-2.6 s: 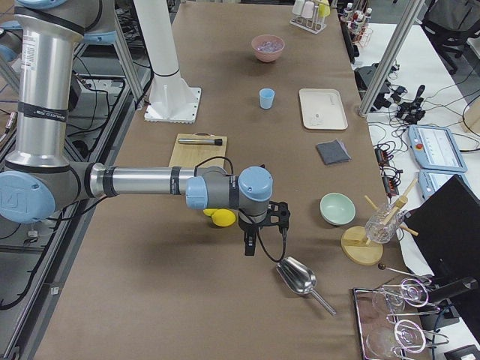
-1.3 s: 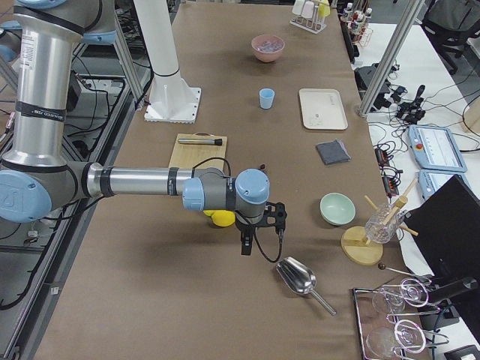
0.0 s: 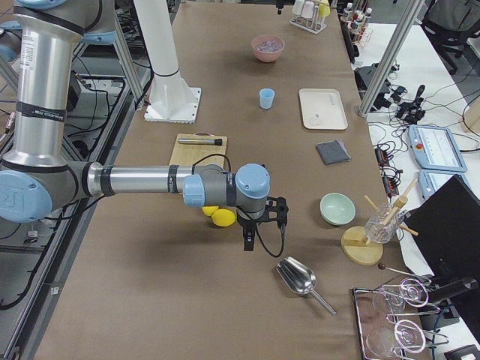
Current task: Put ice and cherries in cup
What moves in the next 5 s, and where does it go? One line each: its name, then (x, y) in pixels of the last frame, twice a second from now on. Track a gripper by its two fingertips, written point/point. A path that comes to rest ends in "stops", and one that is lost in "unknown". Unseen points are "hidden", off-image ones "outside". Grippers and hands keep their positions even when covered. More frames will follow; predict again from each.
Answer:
robot's left gripper: (275, 10)/(277, 16) (274, 25)/(276, 32) (271, 33)/(275, 40) (271, 38)/(275, 44) (271, 40)/(276, 46) (270, 38)/(275, 45) (266, 43)/(270, 51) stops

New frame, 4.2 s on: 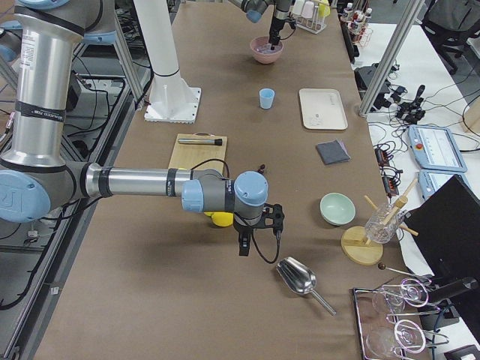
clear ice cube: (271, 49) (271, 49) (271, 49) (272, 47) (272, 44) (272, 46) (271, 56) (271, 75) (270, 82) (270, 86) hidden
robot's left gripper: (268, 46)/(271, 52) (269, 45)/(271, 52) (268, 47)/(270, 52) (269, 48)/(269, 50) (268, 45)/(269, 47) (271, 44)/(272, 47) (269, 60)/(271, 62) (271, 80)/(273, 82) (274, 84)/(277, 86) (271, 89)/(274, 91) (271, 90)/(273, 91)

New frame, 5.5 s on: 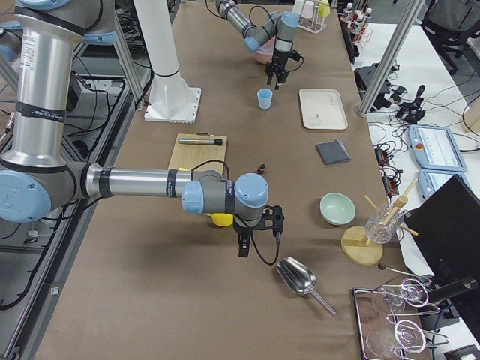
robot's left gripper: (269, 88)/(275, 91) (266, 82)/(276, 88) (271, 61)/(278, 67) (274, 38)/(276, 45) (265, 36)/(264, 45) (261, 38)/(258, 47) (261, 42)/(257, 50) (260, 44)/(257, 52) (256, 49)/(251, 56) (254, 49)/(248, 56) (254, 47)/(249, 53)

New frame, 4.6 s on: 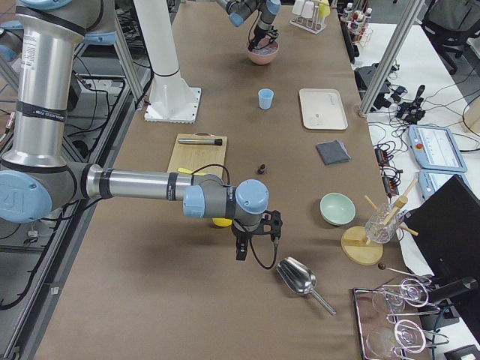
clear ice cube: (251, 50) (251, 50) (251, 50) (252, 50) (255, 48) (261, 44) (266, 41) (271, 44) (270, 59) (269, 74) (268, 81)
robot's left gripper: (254, 48)/(248, 55) (254, 47)/(249, 53) (254, 47)/(249, 53) (253, 49)/(250, 52) (253, 49)/(250, 52) (257, 46)/(255, 48) (267, 40)/(265, 43) (270, 44)/(270, 46) (271, 60)/(272, 63) (267, 75)/(269, 77) (265, 84)/(267, 86)

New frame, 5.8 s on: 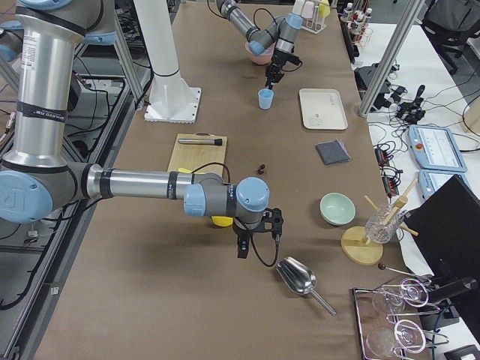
robot's left gripper: (266, 89)/(269, 91) (264, 89)/(269, 92) (264, 85)/(272, 90) (275, 69)/(283, 74) (281, 48)/(286, 54) (273, 32)/(271, 41) (269, 34)/(266, 43) (269, 42)/(266, 50) (269, 44)/(267, 52) stops

